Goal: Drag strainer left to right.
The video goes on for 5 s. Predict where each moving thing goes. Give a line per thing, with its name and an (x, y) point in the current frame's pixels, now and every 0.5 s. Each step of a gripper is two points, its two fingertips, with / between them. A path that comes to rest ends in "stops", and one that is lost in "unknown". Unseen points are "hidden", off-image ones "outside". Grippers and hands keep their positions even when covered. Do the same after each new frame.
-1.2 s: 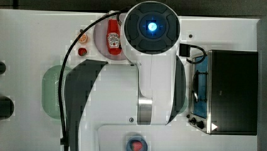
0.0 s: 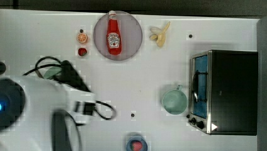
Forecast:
green oval strainer: (61, 92) (61, 92) (61, 92) (61, 92) (62, 92) (66, 91) (69, 91) (82, 89) (95, 88) (108, 87) (121, 89)
gripper: (83, 111)/(68, 88) (49, 117)/(42, 96) (45, 106)/(41, 87) (64, 99)/(63, 82) (71, 92)/(71, 75) (73, 96)/(74, 79) (81, 98)/(82, 81) (92, 95)/(93, 78) (105, 95)/(105, 78) (120, 92)/(120, 75) (133, 94)/(132, 77)

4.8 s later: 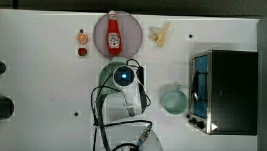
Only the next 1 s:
green oval strainer: (118, 89) (127, 90) (137, 91)
gripper: (129, 94)/(129, 77) (141, 95)/(139, 79) (148, 97)/(148, 80)

